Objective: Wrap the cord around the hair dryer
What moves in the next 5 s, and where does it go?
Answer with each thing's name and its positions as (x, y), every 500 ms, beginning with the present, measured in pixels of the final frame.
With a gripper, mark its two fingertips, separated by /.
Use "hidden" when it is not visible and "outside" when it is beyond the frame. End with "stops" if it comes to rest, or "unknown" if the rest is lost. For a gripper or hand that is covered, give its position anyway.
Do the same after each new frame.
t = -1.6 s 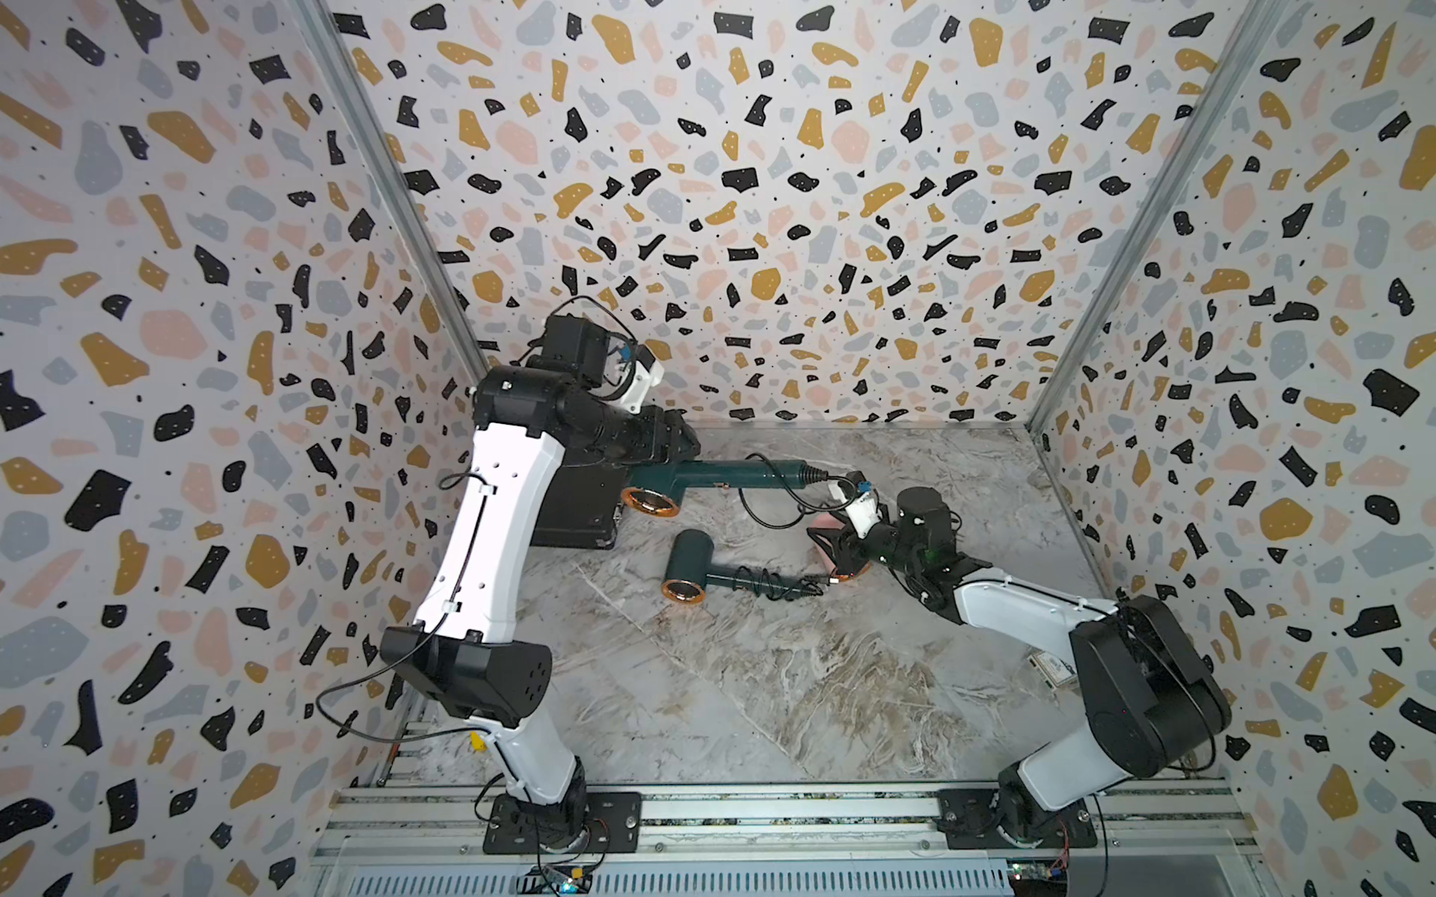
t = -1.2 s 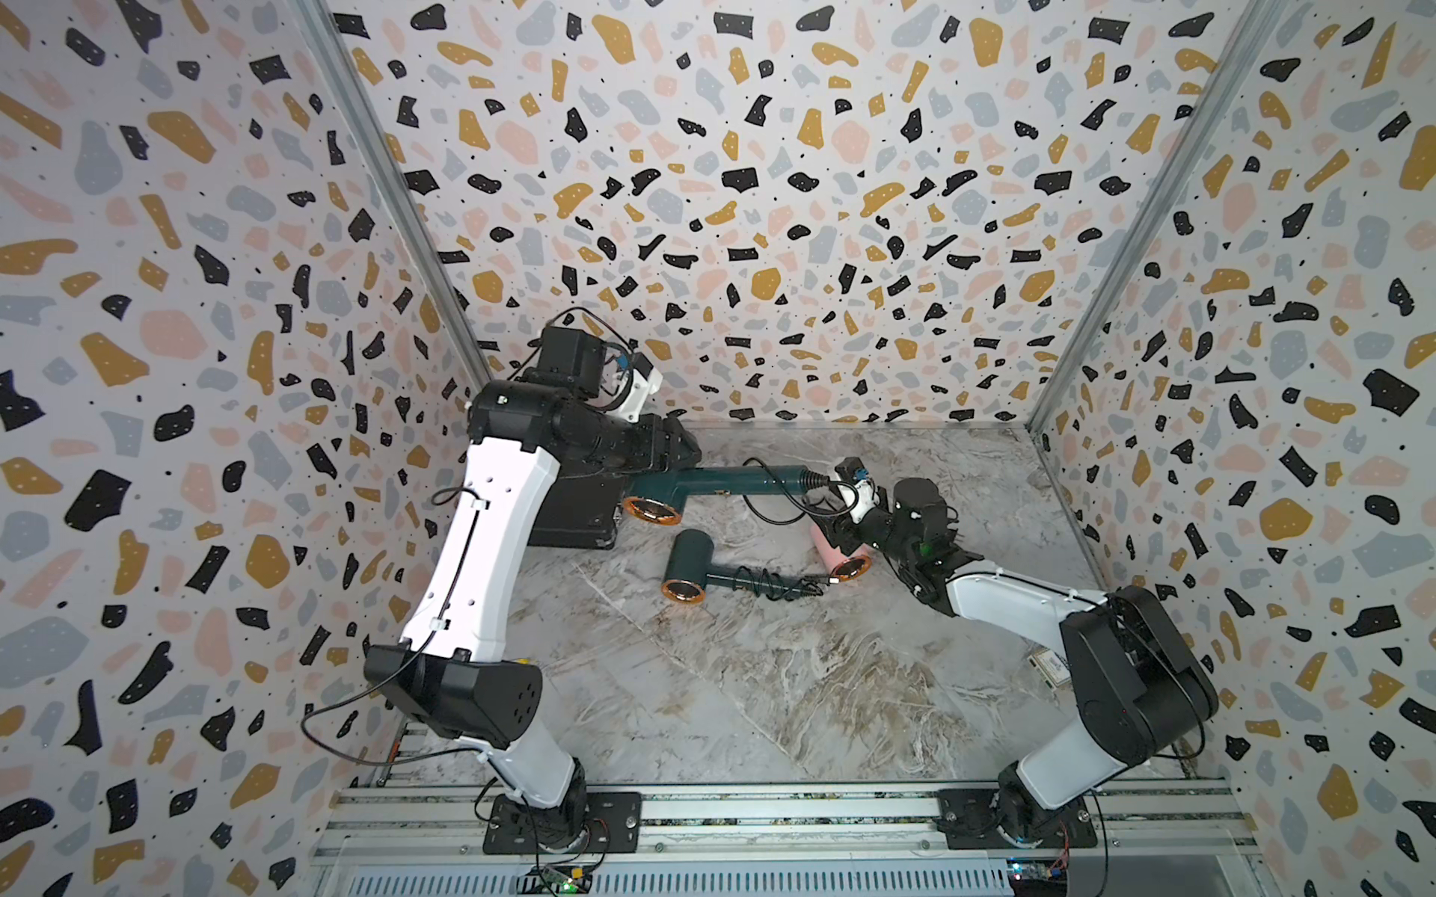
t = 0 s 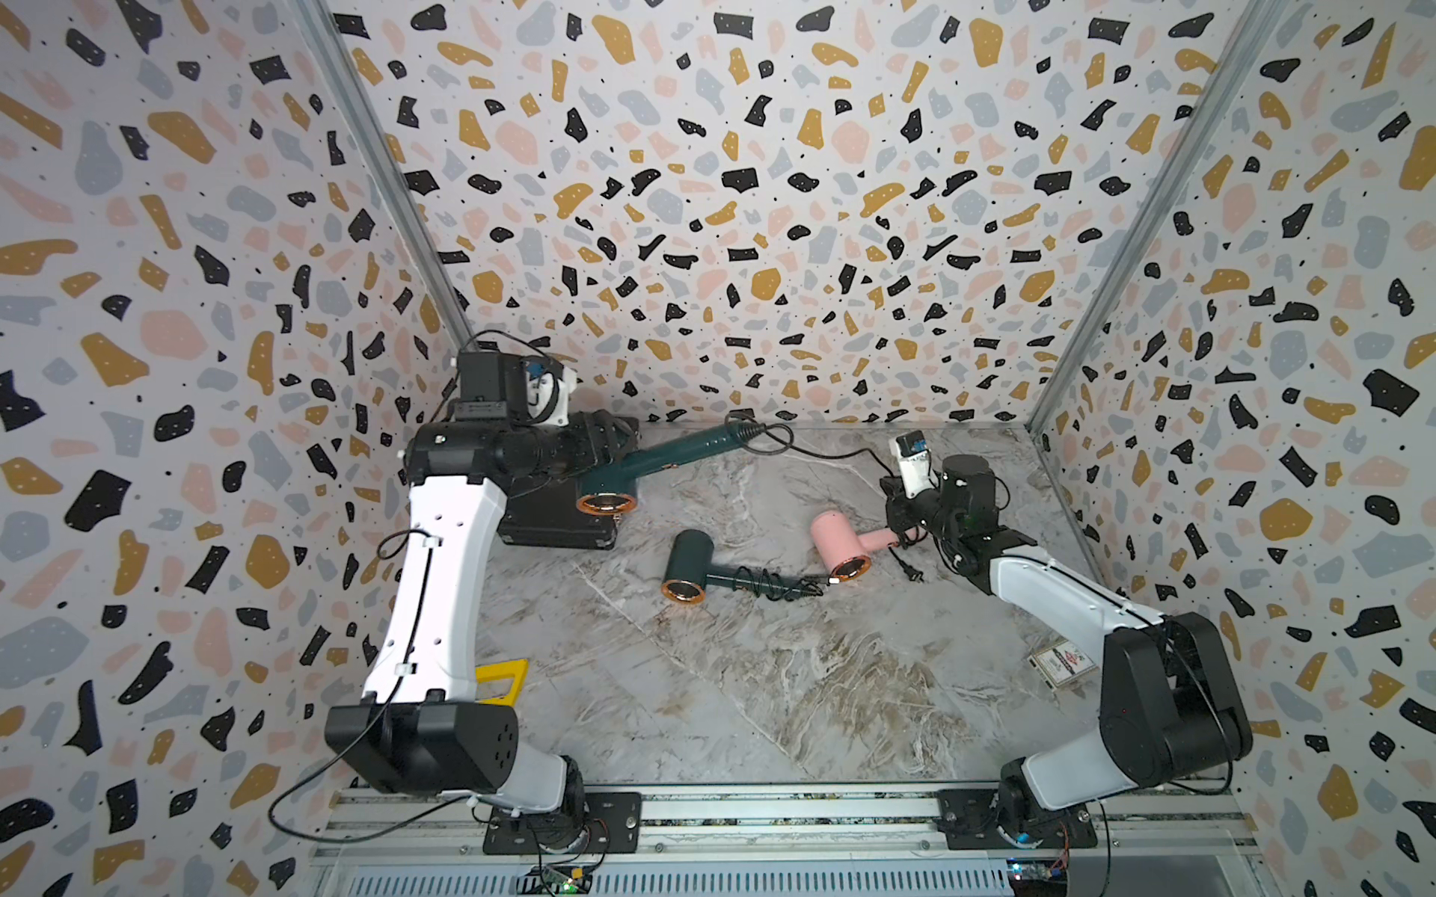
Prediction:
dark green hair dryer: (651, 466) (666, 479) (681, 491) (711, 509) (715, 509) (715, 547) (720, 548) (699, 514) (678, 527) (716, 572) (734, 594)
black power cord: (835, 460) (833, 479) (831, 499) (836, 504) (806, 509) (784, 518) (812, 527) (805, 525) (792, 532) (810, 549) (817, 565)
left gripper: (626, 435)/(617, 466) (638, 449)/(628, 480) (650, 463)/(639, 493) (689, 485)/(676, 514) (694, 485)/(684, 514) (694, 513)/(682, 540) (697, 520)/(689, 549) (666, 498)/(663, 531) (646, 511)/(640, 544) (693, 534)/(678, 563) (718, 552)/(700, 579)
right gripper: (889, 484)/(893, 498) (889, 505)/(895, 518) (890, 525)/(897, 539) (881, 530)/(888, 543) (845, 554)/(855, 567) (845, 545)/(854, 558) (858, 535)/(867, 549) (854, 558)/(863, 571) (842, 567)/(851, 580) (832, 527)/(841, 540) (819, 502)/(828, 516)

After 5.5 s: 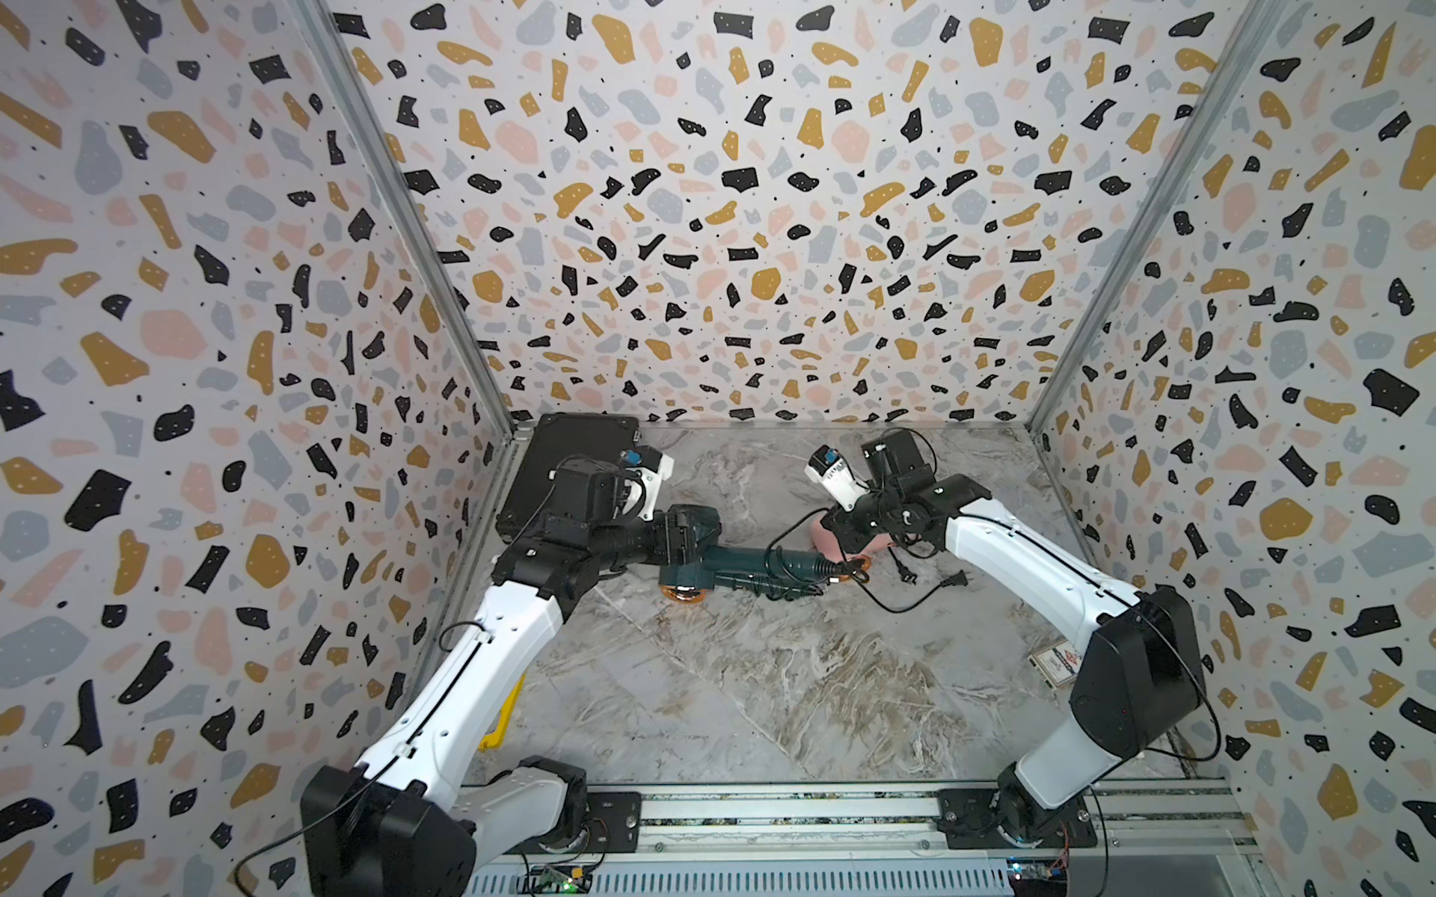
dark green hair dryer: (734, 558) (714, 536) (697, 545) (711, 570) (738, 588) (752, 570) (747, 547) (732, 536) (716, 530) (702, 549) (731, 577)
black power cord: (846, 567) (814, 547) (788, 550) (788, 570) (808, 597) (848, 576) (832, 547) (820, 537) (802, 530) (772, 542) (799, 579)
left gripper: (702, 520)/(698, 554) (677, 515)/(675, 549) (658, 540)/(656, 572) (682, 548)/(674, 579) (709, 552)/(698, 585) (711, 543)/(714, 581) (707, 523)/(709, 558) (687, 515)/(692, 550) (669, 513)/(674, 546) (667, 531)/(665, 562) (707, 544)/(694, 572)
right gripper: (828, 520)/(837, 534) (823, 556)/(832, 569) (814, 590)/(825, 603) (807, 579)/(818, 590) (801, 570)/(812, 579) (810, 536)/(819, 549) (846, 545)/(853, 558) (837, 571)/(845, 585) (827, 597)/(836, 611) (813, 610)/(824, 623) (817, 565)/(828, 576)

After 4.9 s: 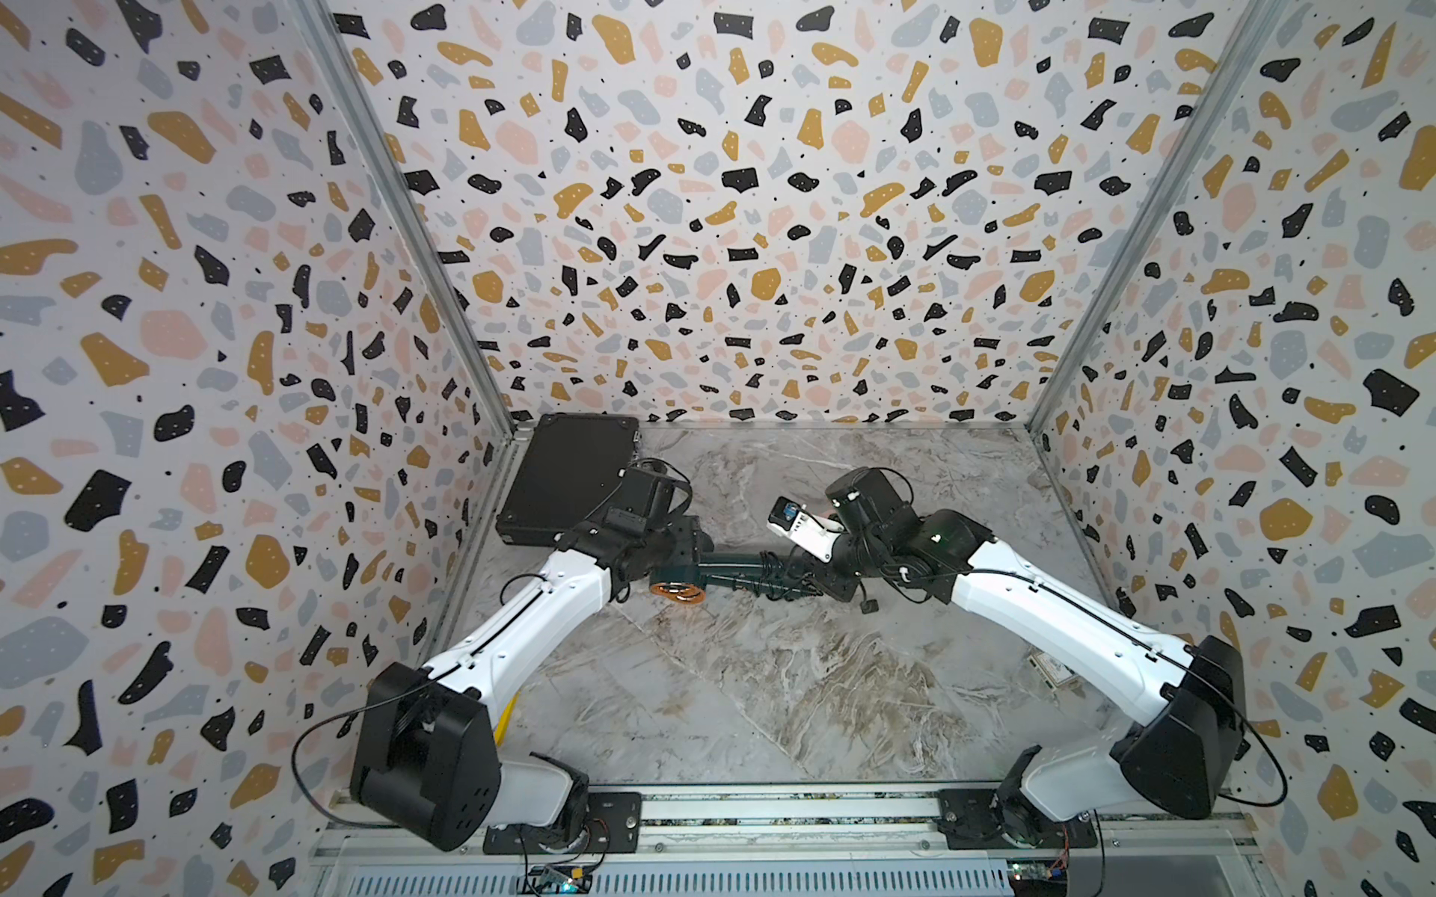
dark green hair dryer: (720, 572) (771, 591) (796, 588) (767, 629) (765, 632) (762, 636) (758, 645) stops
black power cord: (790, 574) (837, 586) (874, 570) (841, 607) (837, 612) (834, 619) (832, 630) (832, 642) (835, 651) stops
left gripper: (698, 540)/(684, 567) (740, 557)/(729, 587) (752, 562)/(748, 595) (727, 579)/(716, 607) (736, 590)/(720, 614) (744, 601)/(722, 620) (750, 612)/(722, 623) (755, 617)/(723, 622) stops
right gripper: (817, 574)/(828, 585) (819, 531)/(830, 543) (832, 527)/(842, 541) (841, 581)/(852, 599) (839, 593)/(849, 611) (837, 606)/(846, 624) (837, 620)/(844, 639) (836, 633)/(843, 653) (834, 642)/(841, 662) (832, 644)/(839, 664) (830, 632)/(838, 650)

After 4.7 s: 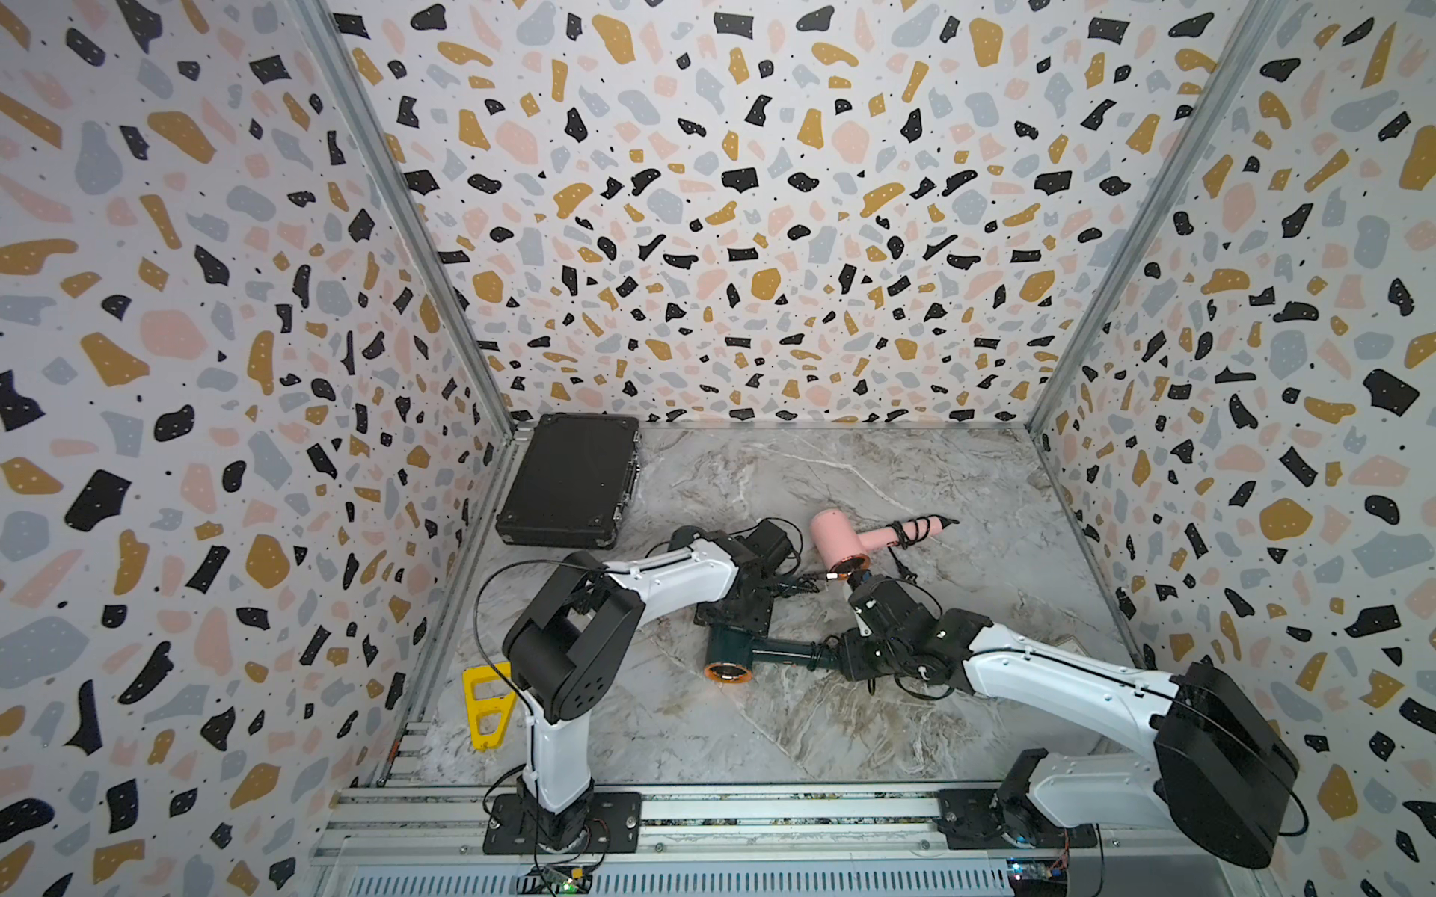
dark green hair dryer: (756, 650) (757, 660) (758, 669) (761, 653) (763, 624) (766, 604) (766, 597) (767, 593) (767, 581) (767, 567) (736, 558)
black power cord: (835, 653) (828, 661) (822, 669) (822, 651) (830, 627) (825, 609) (810, 601) (818, 593) (828, 576) (830, 558) (788, 545)
left gripper: (754, 621)/(720, 621) (753, 625)/(720, 629) (752, 629)/(720, 636) (749, 601)/(727, 624) (750, 567)/(734, 602) (754, 548)/(739, 581) (756, 540)/(739, 572) (754, 537)/(737, 568) (753, 528)/(736, 560) (752, 518)/(736, 549) (711, 518)/(698, 549)
right gripper: (832, 644)/(839, 664) (829, 624)/(837, 641) (825, 604)/(835, 619) (827, 580)/(837, 594) (822, 574)/(831, 588) (802, 611)/(812, 628) (785, 640)/(814, 663) (766, 642)/(804, 669) (757, 637)/(793, 665) (756, 630)/(788, 659) (763, 635)/(779, 648)

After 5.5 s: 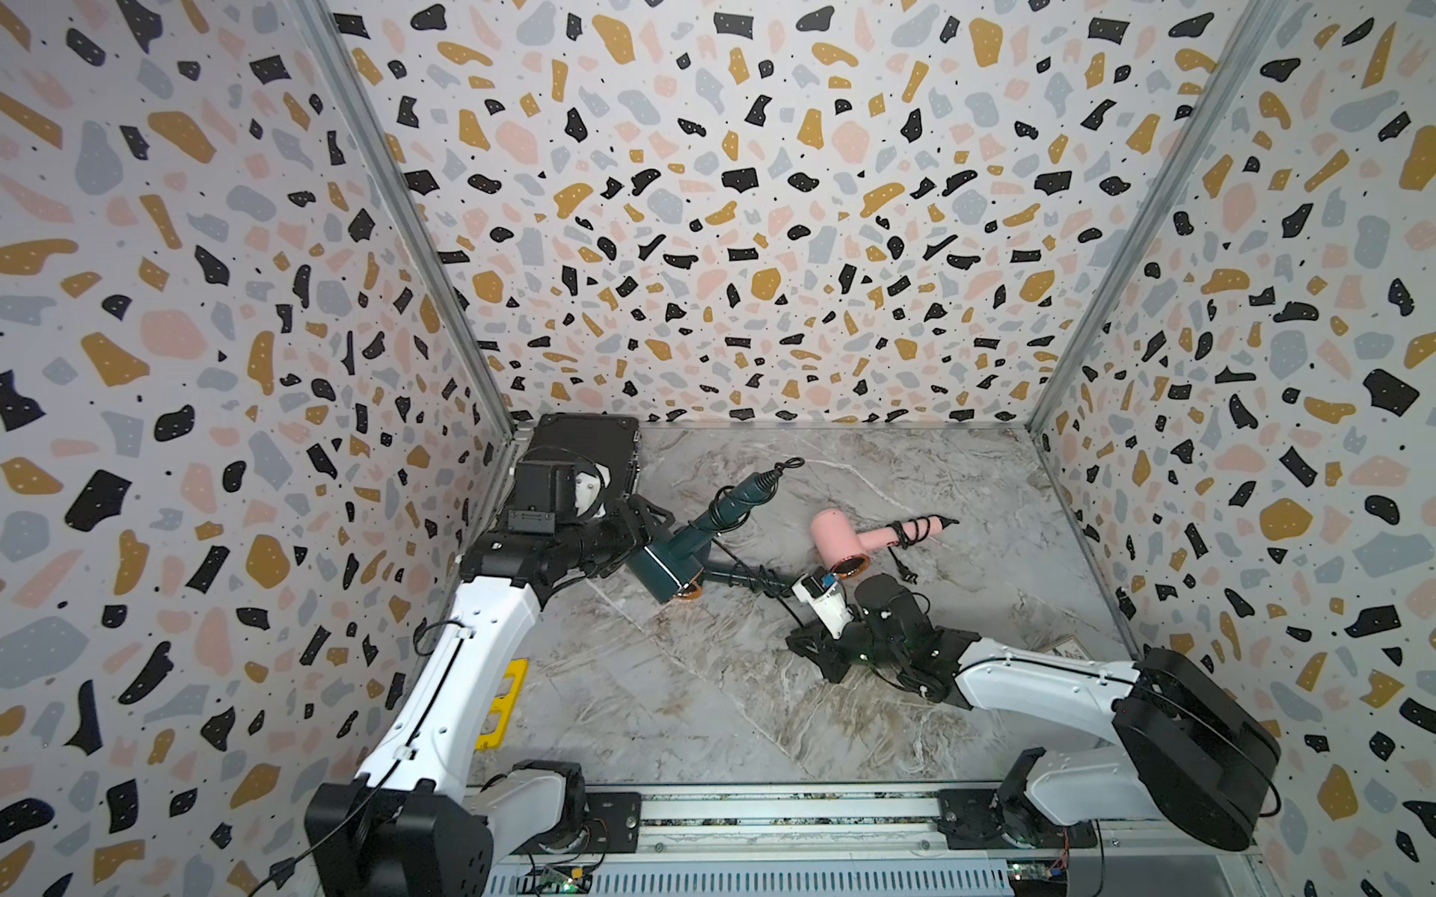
dark green hair dryer: (698, 536) (695, 561) (693, 586) (694, 604) (709, 597) (724, 591) (735, 587) (732, 598) (729, 608) (731, 619) (730, 636)
black power cord: (740, 516) (748, 542) (755, 569) (762, 588) (771, 579) (779, 570) (785, 564) (782, 570) (779, 576) (780, 597) (783, 623)
left gripper: (664, 516)/(653, 549) (664, 535)/(647, 561) (664, 554)/(640, 573) (666, 569)/(638, 584) (676, 569)/(656, 589) (686, 568)/(673, 595) (694, 569)/(686, 600) (696, 577)/(683, 606) (698, 585)/(680, 612) (705, 585)/(689, 614) (710, 594)/(691, 620)
right gripper: (788, 637)/(801, 650) (795, 609)/(807, 624) (802, 581)/(814, 597) (808, 559)/(819, 577) (810, 565)/(821, 582) (811, 570)/(822, 586) (811, 577)/(822, 592) (802, 590)/(814, 606) (794, 603)/(805, 619) (819, 594)/(830, 610) (832, 594)/(844, 610)

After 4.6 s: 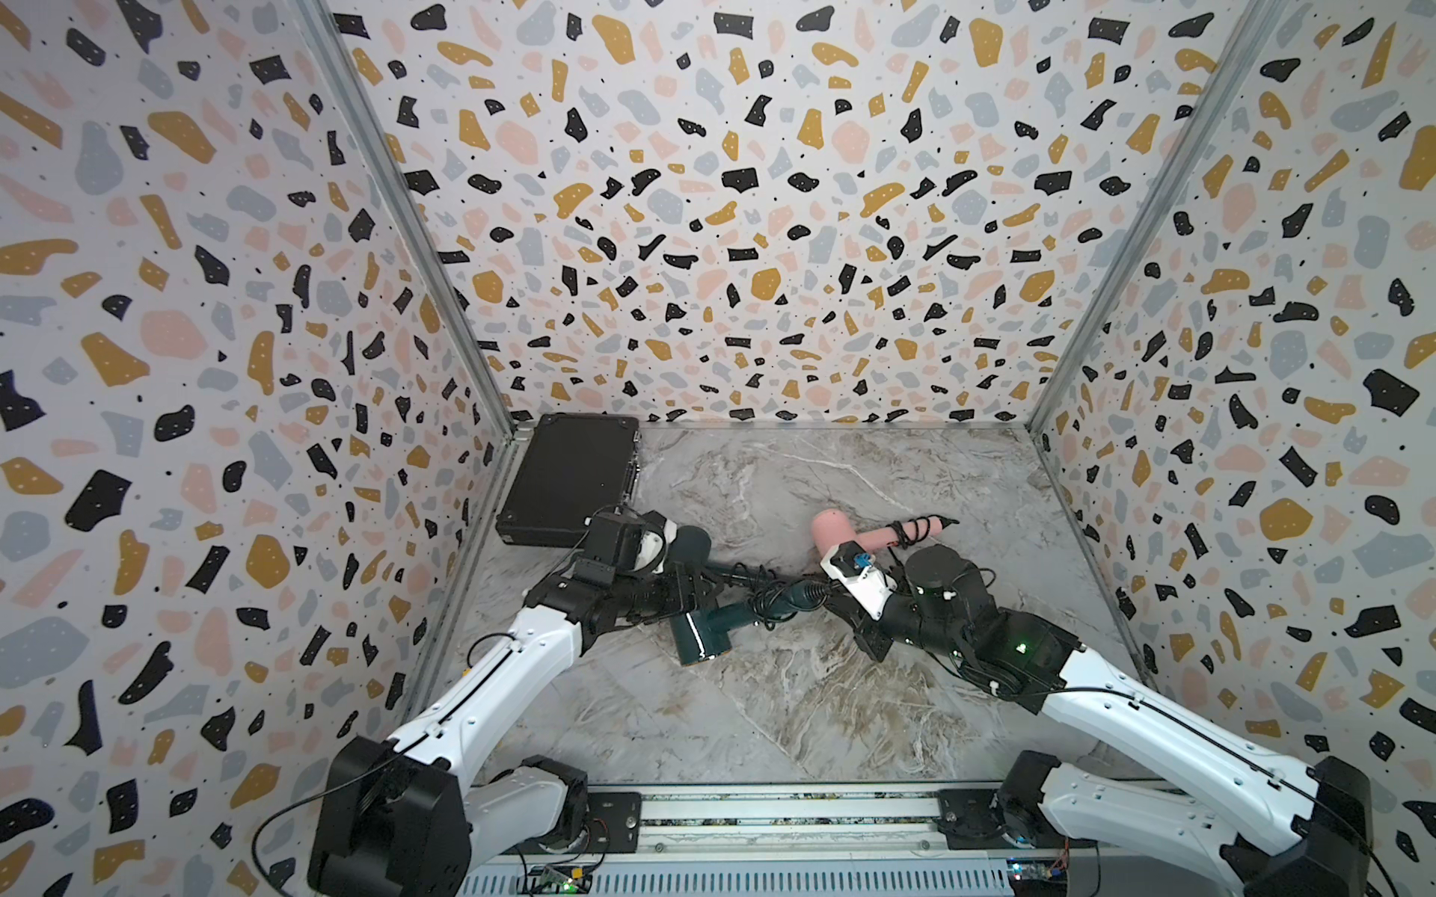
dark green hair dryer: (731, 621) (729, 639) (714, 655) (717, 663) (732, 653) (756, 630) (753, 601) (744, 585) (743, 583) (723, 597) (703, 607)
black power cord: (781, 601) (783, 628) (779, 646) (780, 662) (791, 650) (809, 620) (794, 580) (777, 561) (774, 558) (764, 575) (750, 587)
left gripper: (707, 585)/(691, 614) (711, 597)/(691, 621) (700, 612)/(671, 630) (703, 619)/(673, 633) (713, 608)/(690, 628) (726, 587)/(719, 617) (713, 574)/(707, 605) (707, 574)/(699, 605) (705, 576)/(696, 607) (685, 588)/(673, 617) (671, 594)/(654, 618)
right gripper: (823, 592)/(835, 608) (835, 594)/(846, 610) (814, 608)/(828, 621) (782, 614)/(796, 628) (775, 605)/(788, 619) (784, 587)/(795, 600) (787, 587)/(798, 602) (780, 602)/(792, 618) (777, 614)/(788, 628) (773, 630)/(786, 644) (775, 637)/(788, 650)

